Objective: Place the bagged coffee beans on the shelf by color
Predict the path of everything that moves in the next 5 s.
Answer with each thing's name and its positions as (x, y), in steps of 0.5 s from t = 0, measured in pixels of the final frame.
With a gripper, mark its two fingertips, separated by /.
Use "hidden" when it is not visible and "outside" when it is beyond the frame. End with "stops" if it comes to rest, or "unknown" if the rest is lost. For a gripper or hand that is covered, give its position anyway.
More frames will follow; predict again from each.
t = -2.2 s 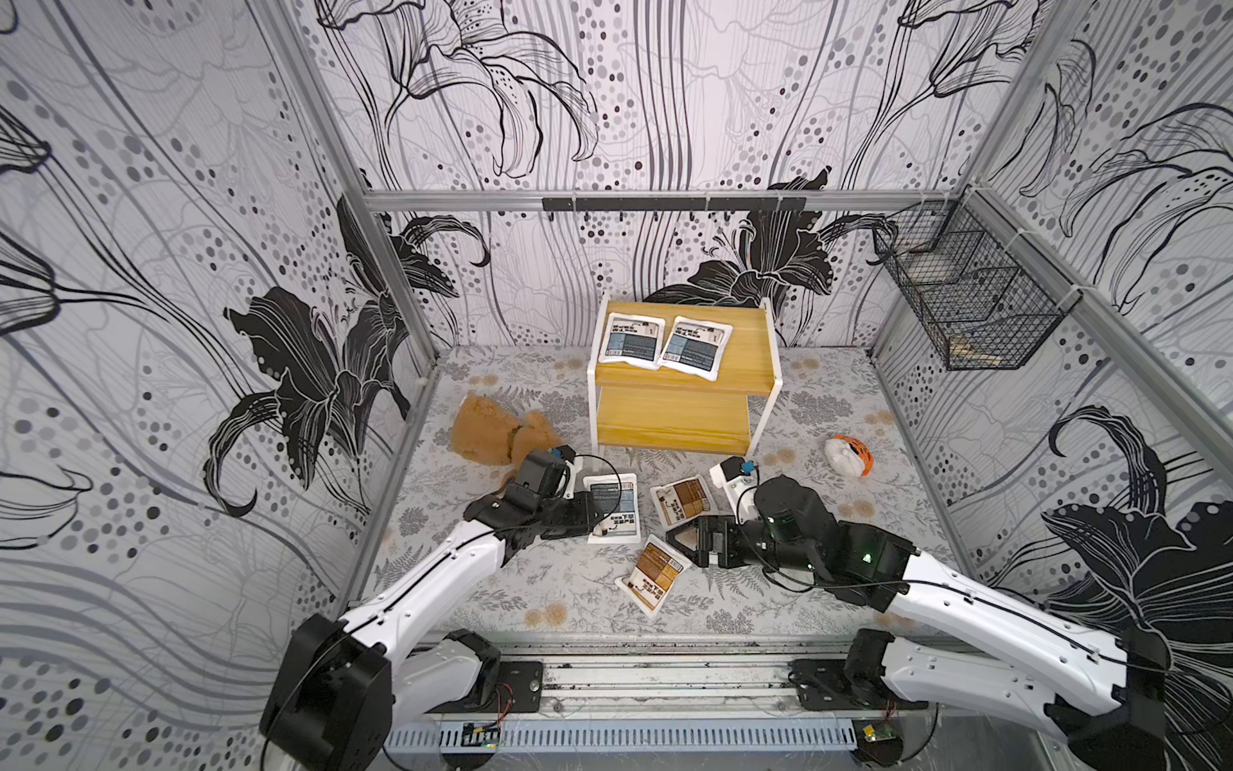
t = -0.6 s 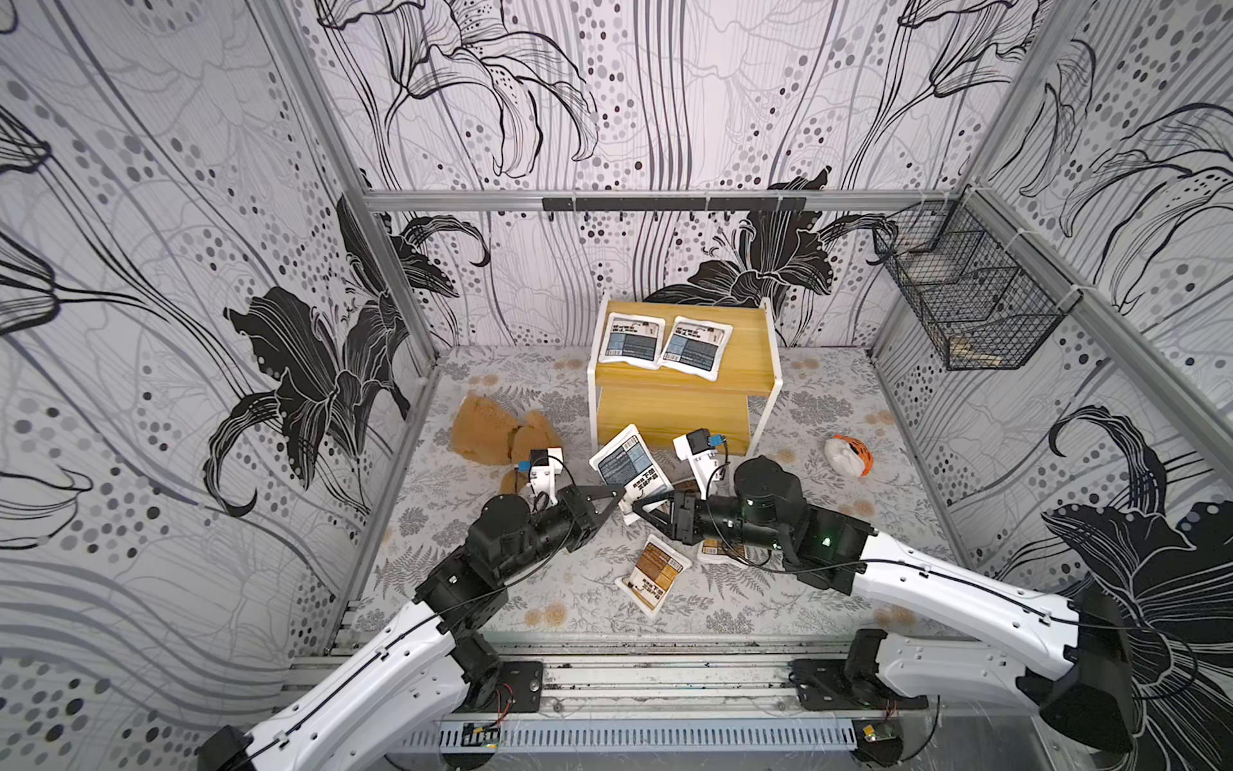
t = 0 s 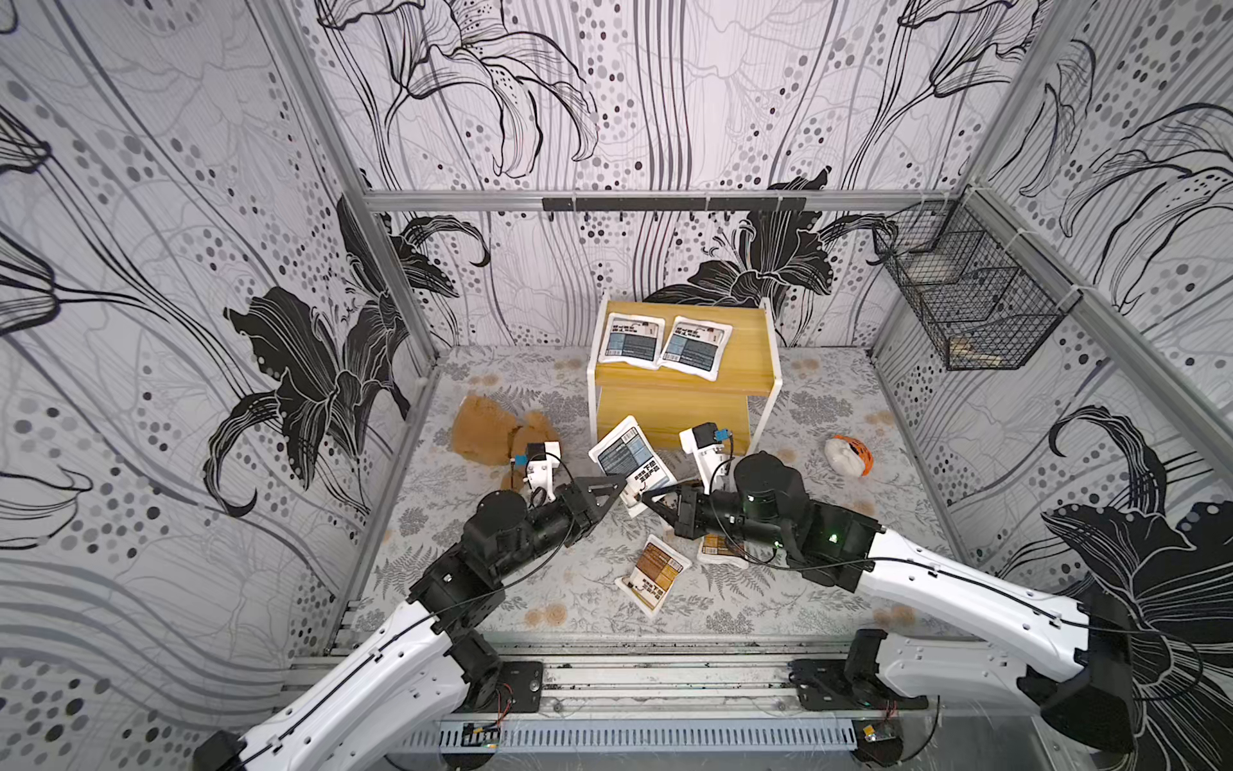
blue coffee bag: (632, 465) (666, 476) (655, 506) (655, 519) (658, 522) (667, 516) (679, 455) (684, 405) (672, 397) (677, 397) (683, 391)
robot's left gripper: (619, 493)/(626, 484) (607, 464)/(636, 467) (614, 458)/(637, 482) (632, 474)/(645, 497) (636, 486)/(642, 498) (639, 494)/(639, 494) (662, 475)/(662, 475) (669, 426)/(669, 426) stops
robot's right gripper: (644, 497)/(646, 497) (687, 495)/(689, 494) (682, 525)/(684, 524) (678, 535)/(679, 533) (682, 540)/(683, 538) (679, 538)/(695, 519) (734, 491)/(774, 467) (714, 476)/(744, 455) (709, 401)/(721, 407) (682, 404)/(681, 414) (699, 409)/(694, 417)

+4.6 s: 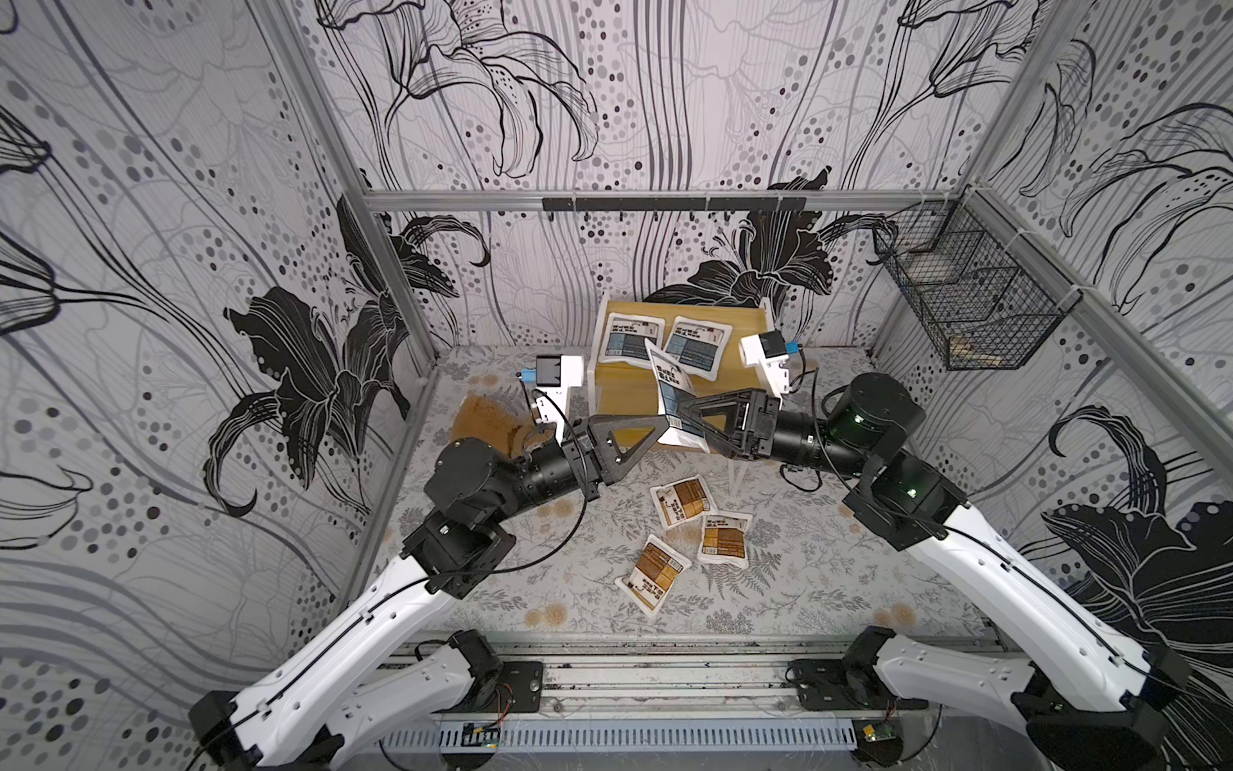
blue coffee bag: (678, 397) (684, 390) (690, 384) (691, 380) (707, 352) (764, 296) (762, 307) (751, 330) (746, 340) stops
robot's left gripper: (665, 420)/(665, 420) (664, 418)/(664, 418) (658, 412)/(658, 412) (654, 411)/(654, 411) (638, 411)/(649, 411) (604, 448)/(625, 449) (592, 466)/(617, 466) stops
robot's right gripper: (680, 406)/(679, 416) (702, 409)/(697, 416) (705, 414)/(703, 419) (701, 418)/(702, 420) (708, 407)/(710, 408) (780, 322)/(783, 324) (764, 334)/(768, 336) (757, 352)/(761, 354) (748, 341)/(769, 356) (757, 340)/(782, 354) (744, 328)/(769, 341)

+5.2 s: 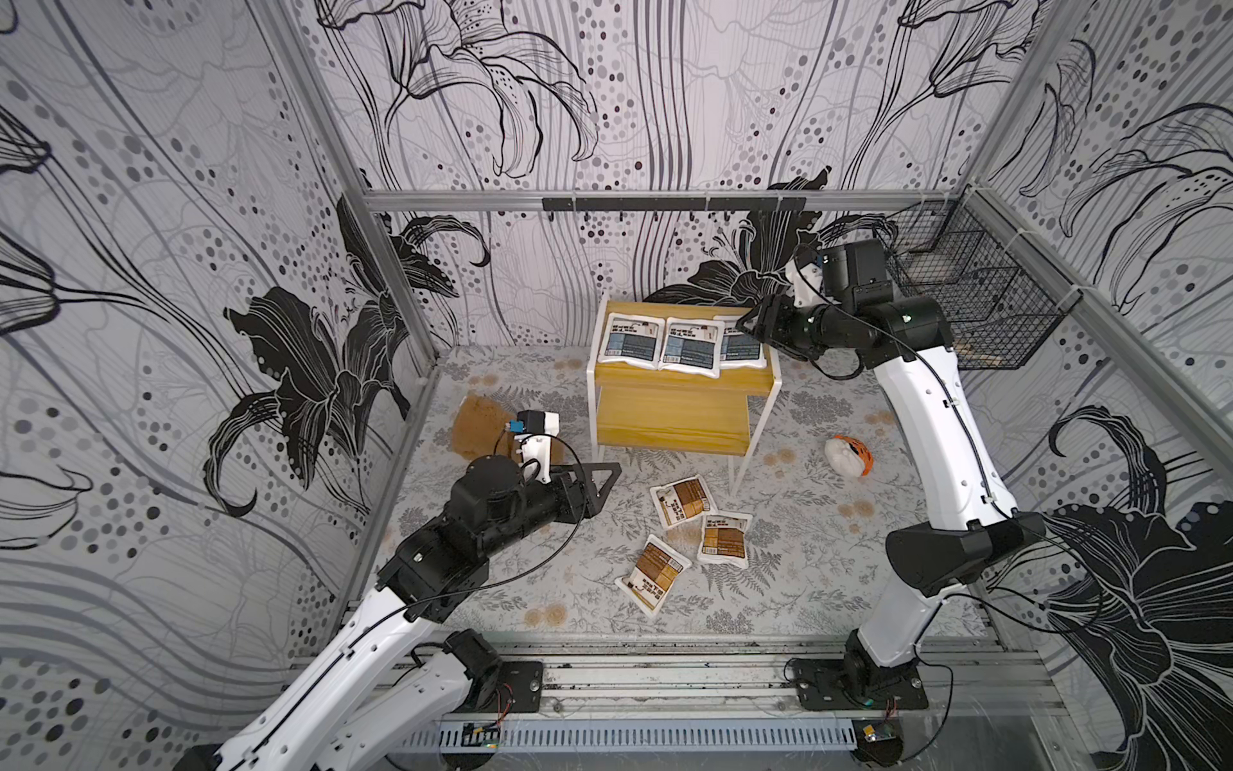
orange coffee bag: (653, 574) (653, 574) (653, 574) (653, 574) (653, 574) (653, 574) (655, 574) (660, 576) (661, 576) (661, 569) (661, 532)
robot's left gripper: (591, 470)/(618, 469) (587, 471)/(614, 470) (593, 478)/(618, 475) (603, 522)/(625, 515) (610, 566)/(633, 557) (611, 575)/(632, 566) (616, 584)/(637, 575) (637, 597)/(656, 592) (654, 605)/(666, 602) (662, 605)/(662, 605) (659, 568)/(659, 568)
robot's right gripper: (742, 323)/(767, 336) (736, 311)/(764, 323) (736, 327)/(761, 338) (679, 524)/(706, 520) (693, 590)/(720, 593) (677, 588)/(702, 594) (667, 592)/(691, 598) (666, 592)/(689, 599) (670, 595)/(691, 602) (674, 589)/(694, 596) (690, 569)/(707, 576)

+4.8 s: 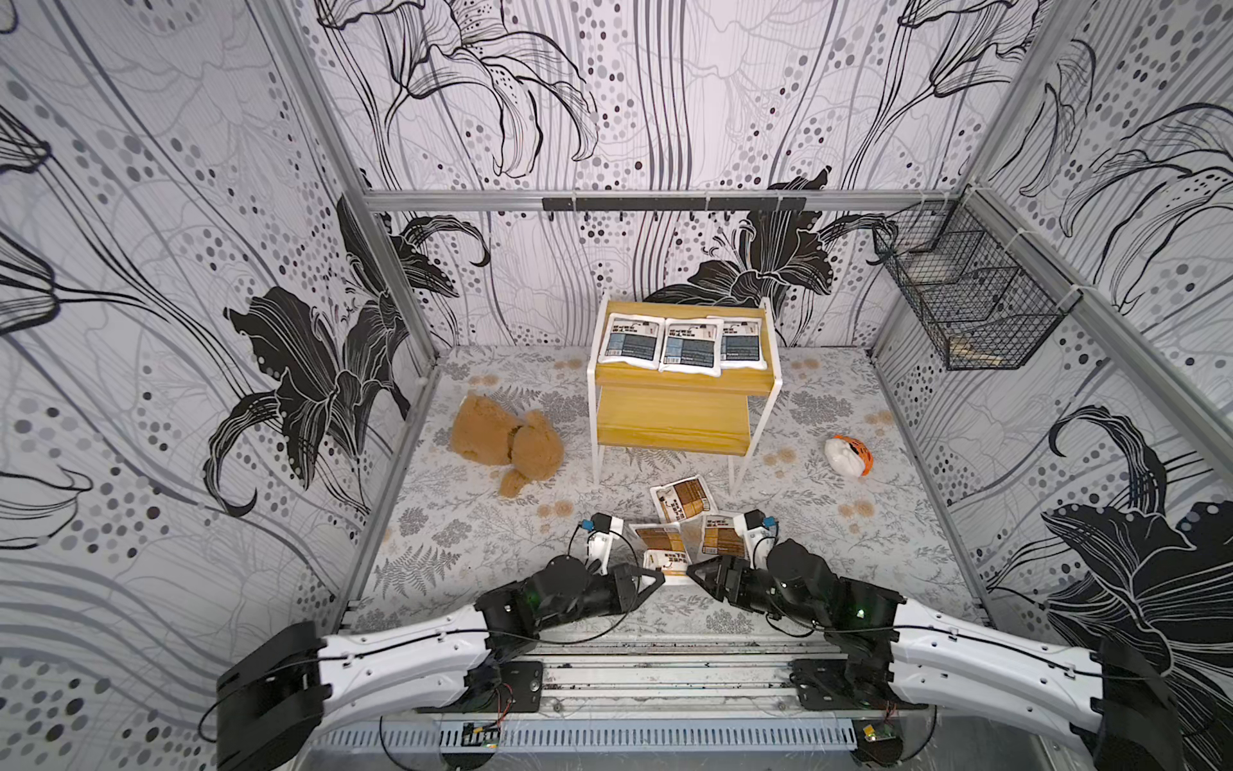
orange coffee bag: (663, 553) (658, 491) (657, 445) (651, 440) (646, 435) (644, 431) (636, 442) (638, 450) (643, 457) stops
robot's left gripper: (663, 581)/(663, 581) (652, 509)/(652, 509) (661, 465)/(661, 465) (653, 462)/(653, 462) (639, 453)/(646, 450) (641, 444)/(643, 443) (638, 454)/(638, 454) (636, 478)/(636, 478) (647, 490)/(647, 490) (647, 491)/(647, 491) (622, 496)/(632, 492)
robot's right gripper: (688, 573)/(706, 580) (690, 566)/(708, 572) (682, 556)/(701, 560) (679, 556)/(699, 560) (669, 552)/(691, 556) (666, 548)/(688, 550) (677, 504)/(697, 508) (672, 507)/(683, 514) (663, 492)/(670, 498) (662, 490)/(665, 493) (662, 474)/(664, 476)

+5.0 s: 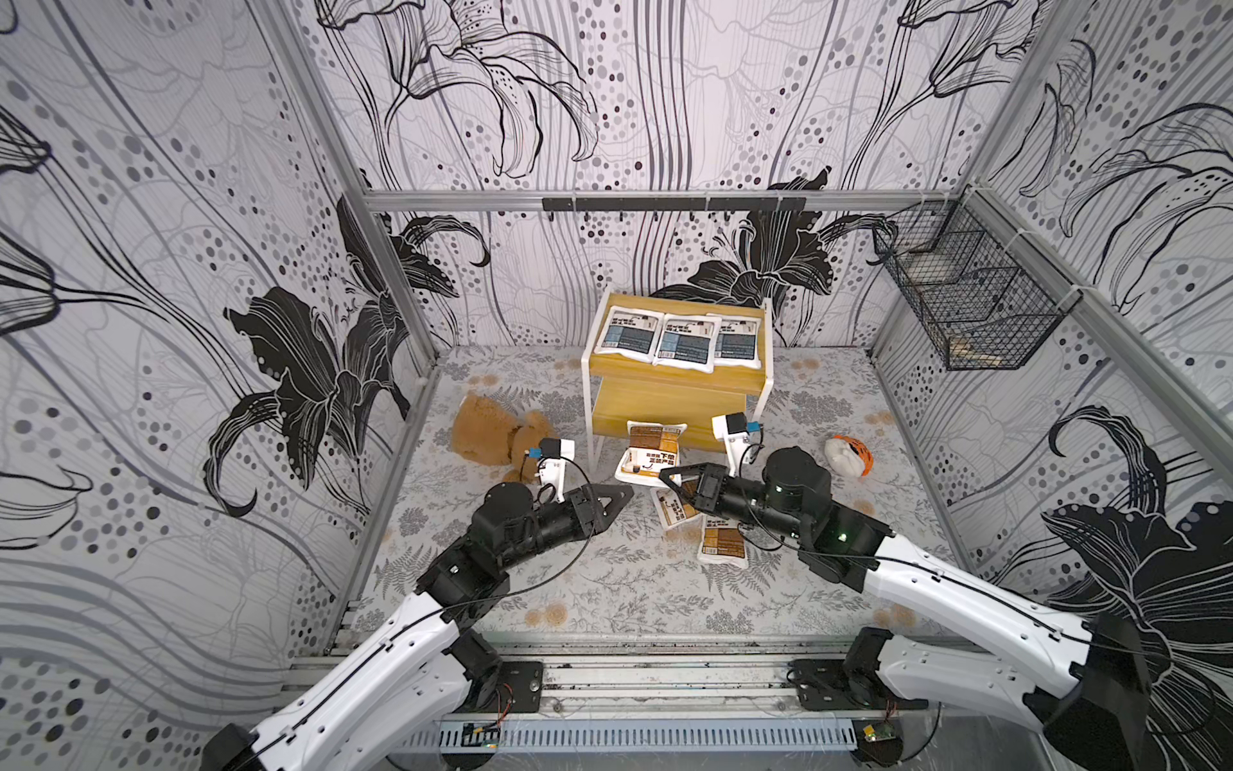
orange coffee bag: (651, 455) (638, 439) (634, 416) (633, 418) (632, 420) (634, 420) (634, 420) (631, 411) (627, 403) stops
robot's left gripper: (622, 496)/(632, 492) (572, 503)/(588, 495) (568, 509)/(584, 501) (566, 515)/(582, 507) (566, 520)/(583, 512) (583, 512)/(599, 505) (581, 513)/(596, 506) (578, 517)/(595, 510) (574, 521)/(592, 514) (585, 526)/(603, 519) (638, 556)/(659, 553)
robot's right gripper: (662, 474)/(664, 476) (644, 458)/(647, 459) (641, 431)/(645, 433) (635, 428)/(652, 434) (636, 423)/(666, 434) (634, 443)/(661, 449) (620, 475)/(621, 475) (638, 448)/(638, 448) (631, 435)/(631, 435) (631, 496)/(637, 496) (711, 552)/(736, 560)

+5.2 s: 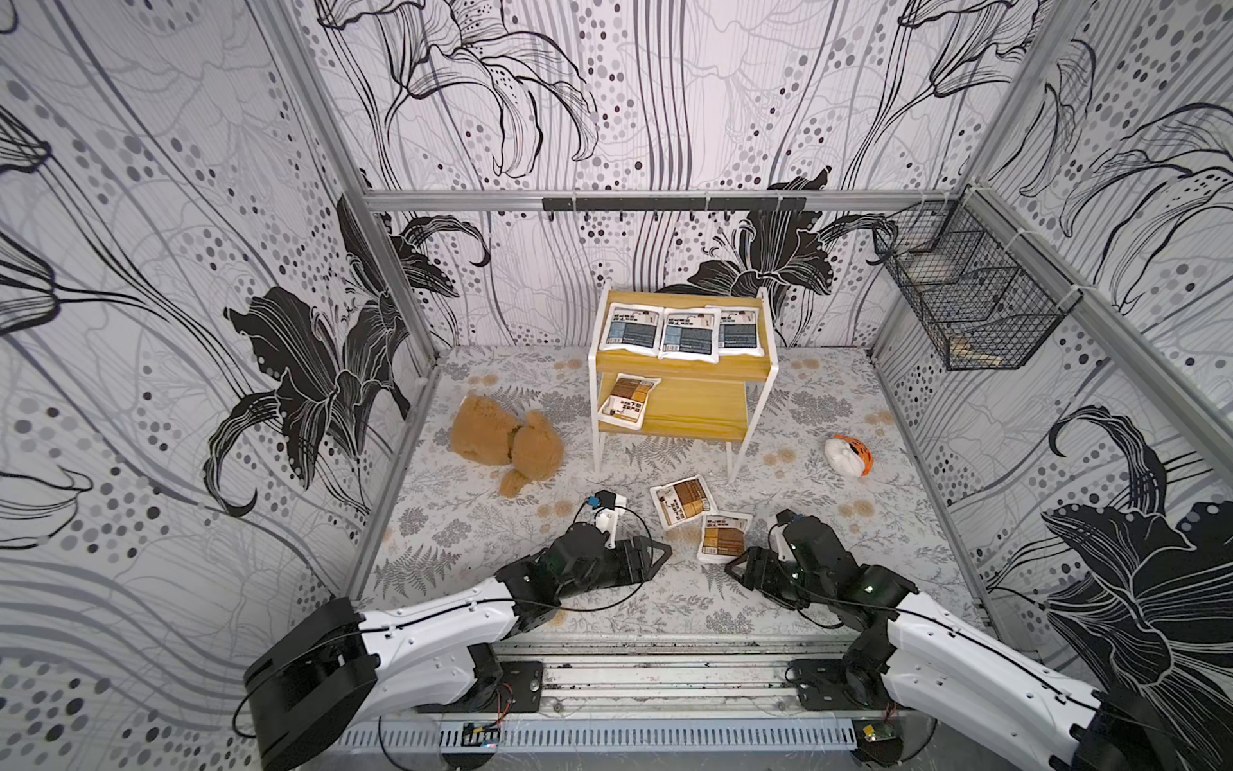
orange coffee bag: (724, 540) (724, 540) (728, 534) (729, 531) (717, 542) (697, 571) (699, 568) (701, 566) (705, 560) (711, 553) (715, 534)
robot's left gripper: (650, 556)/(670, 552) (647, 551)/(667, 547) (639, 552)/(660, 547) (637, 553)/(657, 547) (638, 552)/(660, 545) (623, 553)/(644, 545) (630, 566)/(654, 559) (658, 564)/(680, 559) (669, 575)/(682, 571) (666, 577)/(679, 574) (665, 568)/(680, 561)
robot's right gripper: (725, 570)/(751, 583) (730, 562)/(752, 579) (734, 560)/(742, 567) (746, 541)/(747, 542) (718, 557)/(719, 557) (649, 571)/(681, 565) (710, 572)/(741, 585) (707, 561)/(732, 579) (708, 559)/(717, 564) (723, 555)/(723, 555) (727, 540)/(728, 540)

